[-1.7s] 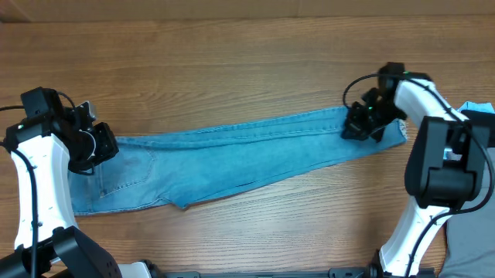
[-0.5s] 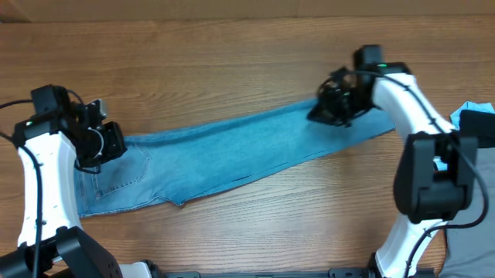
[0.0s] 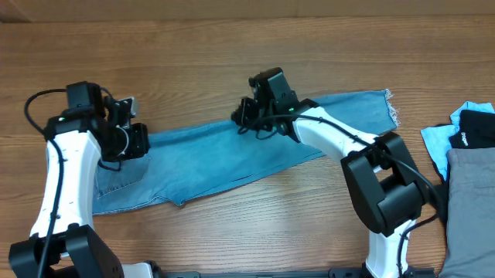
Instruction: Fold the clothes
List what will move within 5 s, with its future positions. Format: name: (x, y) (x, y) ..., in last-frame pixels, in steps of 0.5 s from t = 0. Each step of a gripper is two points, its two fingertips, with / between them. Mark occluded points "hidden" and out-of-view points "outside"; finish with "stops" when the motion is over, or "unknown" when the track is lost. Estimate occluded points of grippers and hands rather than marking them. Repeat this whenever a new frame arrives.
blue denim jeans: (209, 153) (209, 153) (209, 149) (209, 148) (209, 148) (209, 148) (209, 148) (215, 148) (253, 151) stops
robot's left gripper: (149, 146)/(149, 146) (181, 150)/(181, 150) (191, 134)/(191, 134) (153, 136)/(153, 136) (114, 143)/(121, 141) (76, 198)/(83, 189) (79, 171)/(85, 162) (106, 157)/(113, 150) (105, 160)/(114, 153) (94, 170)/(107, 159) (96, 177)/(111, 164)
robot's right gripper: (234, 115)/(234, 115) (272, 108)/(272, 108) (289, 119)/(289, 119) (306, 131)/(306, 131) (348, 125)/(351, 127) (348, 126)/(356, 130) (307, 142)/(307, 142) (313, 153)/(313, 153) (358, 159)/(360, 160) (302, 142)/(302, 142) (282, 163)/(282, 163)

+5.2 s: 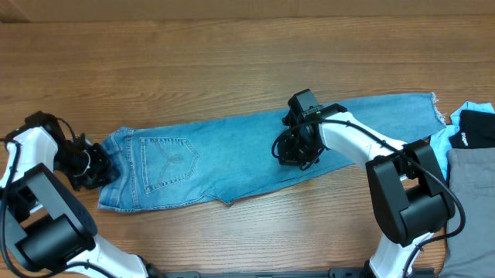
robot's left gripper: (111, 180)/(119, 173) (118, 184)/(118, 184) (89, 162)/(103, 146) (120, 146)/(121, 145) (105, 163)/(111, 156) (92, 163)/(101, 153) (67, 159)/(85, 144) (92, 191)/(111, 172) (93, 188)/(112, 171) (119, 186)/(126, 179) (128, 187)/(128, 187)
robot's right gripper: (282, 163)/(282, 163) (282, 164)/(282, 164) (281, 163)/(283, 163) (281, 163)/(283, 163) (278, 163)/(284, 164) (274, 162)/(282, 163) (235, 157)/(235, 157) (218, 154)/(218, 154) (236, 141)/(237, 141) (241, 170)/(244, 171) (240, 171)/(242, 172)

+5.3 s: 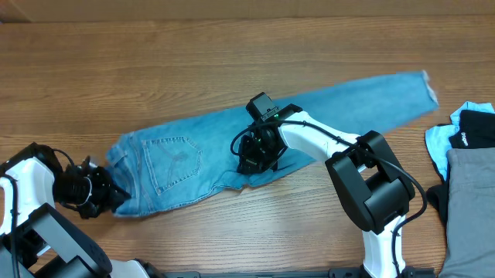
robot's left gripper: (128, 199)/(130, 197) (101, 193)/(108, 184) (109, 187)/(109, 187) (95, 144)/(95, 144) (111, 131)/(119, 122) (120, 140)/(120, 140) (130, 151)/(130, 151) (123, 179)/(126, 176) (127, 158)/(128, 157) (104, 166)/(122, 158) (139, 197)/(140, 197)
robot's right gripper: (240, 170)/(242, 171) (240, 171)/(243, 172) (241, 171)/(244, 172) (242, 168)/(249, 171) (260, 135)/(271, 138) (263, 140)/(275, 142) (271, 138)/(283, 141) (272, 138)/(284, 141) (298, 128)/(310, 132) (317, 102)/(340, 109) (323, 107)/(341, 112)

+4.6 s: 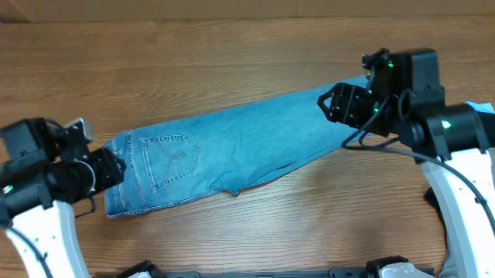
blue denim jeans: (252, 142) (252, 142) (240, 121) (225, 120) (225, 120) (225, 121) (223, 121) (215, 121) (206, 121) (201, 121) (197, 121)
robot's left gripper: (111, 171)/(124, 165) (139, 198)/(139, 198) (110, 148)/(110, 148) (48, 122)/(50, 120) (90, 121)/(99, 114) (98, 121)/(107, 115) (101, 125)/(108, 121) (95, 121)/(103, 116) (90, 121)/(99, 115) stops
robot's right gripper: (320, 103)/(344, 110) (323, 107)/(341, 112) (326, 106)/(350, 113) (367, 99)/(392, 116) (402, 114)/(423, 132) (399, 122)/(409, 131) (403, 127)/(403, 127) (360, 105)/(361, 105) (296, 111)/(296, 111) (263, 118)/(263, 118) (246, 120)/(247, 120)

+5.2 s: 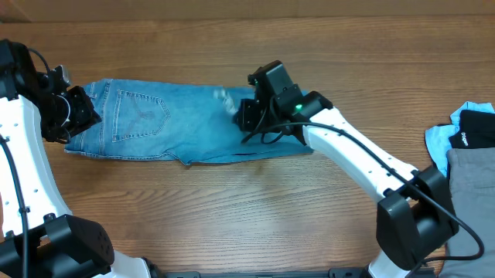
blue denim jeans: (195, 121) (193, 122) (192, 122) (192, 122) (216, 122) (235, 120) (225, 119) (215, 119) (212, 120) stops
robot's left gripper: (92, 124)/(101, 119) (97, 123)/(105, 118) (105, 121)/(114, 115) (105, 121)/(115, 115) (105, 122)/(115, 116) (105, 122)/(115, 116) (105, 122)/(115, 116) (105, 122)/(115, 116) (105, 123)/(115, 116) (122, 114)/(126, 112) (226, 114)/(226, 114)
robot's right gripper: (234, 120)/(243, 121) (271, 123)/(284, 126) (316, 112)/(339, 118) (300, 130)/(312, 133) (326, 132)/(326, 132) (357, 112)/(357, 112) (274, 113)/(274, 113) (239, 114)/(239, 114) (210, 124)/(224, 126) (266, 110)/(266, 110) (271, 149)/(271, 149)

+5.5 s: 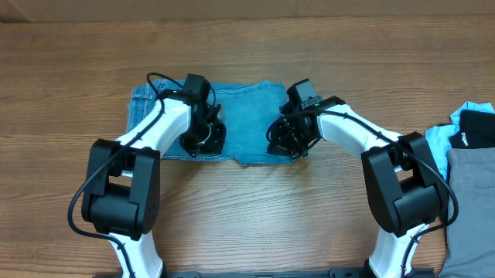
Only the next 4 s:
blue denim jeans: (210, 121) (210, 121) (209, 121) (209, 121) (207, 121) (208, 121) (191, 121) (169, 120) (180, 126)
robot's left gripper: (215, 152)/(215, 152) (146, 134)/(157, 130) (129, 151)/(150, 136) (129, 147)/(145, 134) (114, 134)/(135, 121) (131, 128)/(144, 119) (146, 132)/(147, 132) (109, 101)/(110, 101) (166, 100)/(167, 100)
robot's right gripper: (269, 152)/(269, 152) (269, 154)/(269, 155) (268, 156)/(271, 157) (269, 157)/(271, 158) (269, 157)/(271, 158) (269, 158)/(272, 160) (272, 162)/(274, 163) (294, 146)/(295, 146) (297, 141)/(299, 142)

